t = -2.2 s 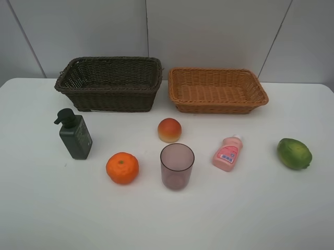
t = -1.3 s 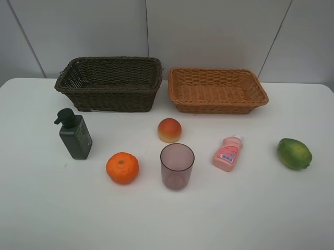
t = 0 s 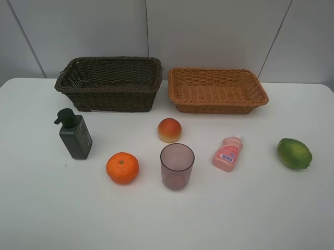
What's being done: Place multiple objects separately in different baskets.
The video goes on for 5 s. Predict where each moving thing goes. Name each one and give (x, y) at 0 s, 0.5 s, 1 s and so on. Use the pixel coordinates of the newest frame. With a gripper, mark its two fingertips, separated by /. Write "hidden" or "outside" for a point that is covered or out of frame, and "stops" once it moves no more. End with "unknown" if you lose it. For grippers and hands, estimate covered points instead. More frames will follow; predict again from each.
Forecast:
green mango: (294, 154) (294, 154) (294, 154) (294, 154) (294, 154) (294, 154) (294, 154) (292, 154) (292, 154) (278, 121) (257, 89)
right gripper: outside (288, 113)/(332, 116) (286, 120)/(329, 121) (283, 132)/(322, 132) (277, 147)/(314, 148) (272, 156)/(311, 155) (272, 158)/(309, 157) (275, 157)/(306, 156) (275, 157)/(306, 156) (261, 127)/(292, 122) (241, 95)/(269, 88)

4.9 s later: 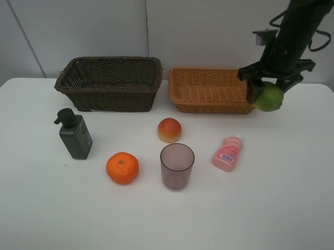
green mango: (268, 96) (228, 74) (212, 85) (210, 85) (208, 85) hidden (208, 85) stops
right gripper: (250, 103)/(281, 96) (215, 80)/(239, 74) (201, 89)/(222, 85) (194, 91)/(222, 86) (179, 93)/(213, 88) (159, 105)/(199, 104) (152, 113)/(192, 116) (153, 117)/(191, 122) (155, 122)/(188, 126) (157, 127)/(184, 131) (158, 129)/(182, 131)

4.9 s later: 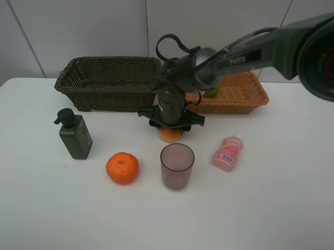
red-yellow peach: (170, 131) (168, 126) (169, 120) (191, 106) (219, 84) (227, 84) (226, 89) (223, 95) stops
right gripper: (158, 130)/(183, 133) (156, 126)/(180, 127) (155, 122)/(181, 119) (176, 112)/(204, 102) (204, 87)/(232, 81) (214, 87)/(238, 83) (214, 89)/(240, 84) (213, 83)/(244, 79) (214, 93)/(250, 97) (214, 120)/(251, 127) (214, 144)/(251, 153)

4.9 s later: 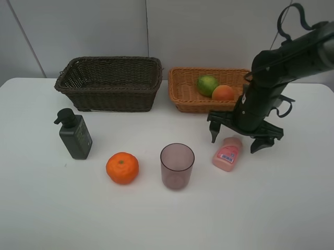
pink bottle with white cap: (228, 153) (228, 154) (228, 154) (228, 154) (229, 129) (206, 94) (159, 61) (124, 47) (125, 55) (133, 67) (134, 75)
right gripper: (213, 143)/(252, 153) (214, 152)/(245, 158) (215, 158)/(239, 162) (215, 158)/(239, 162) (216, 137)/(241, 133) (193, 104)/(219, 93) (147, 71)/(171, 61) (114, 58)/(132, 51) (117, 68)/(129, 62) (125, 79)/(137, 74) (126, 78)/(147, 73)

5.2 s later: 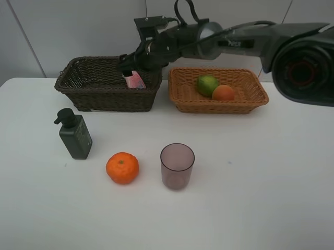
right gripper: (125, 76)/(152, 70) (149, 71)/(181, 71) (233, 79)/(269, 81) (294, 84)/(332, 87) outside outside outside outside outside outside outside

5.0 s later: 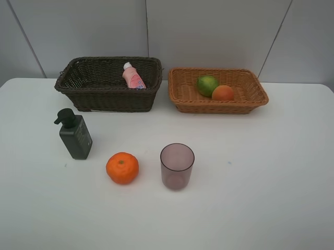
dark green pump bottle: (75, 134) (75, 134) (75, 134) (75, 134) (75, 134) (75, 134) (76, 134) (77, 134) (79, 127) (78, 87) (78, 46)
left gripper: outside outside (5, 95)/(20, 96) (20, 105)/(63, 106) (38, 117)/(77, 119) (56, 128)/(93, 130) (63, 131)/(95, 133) (66, 130)/(92, 132) (68, 123)/(89, 125) (67, 82)/(88, 85) (66, 42)/(88, 45)

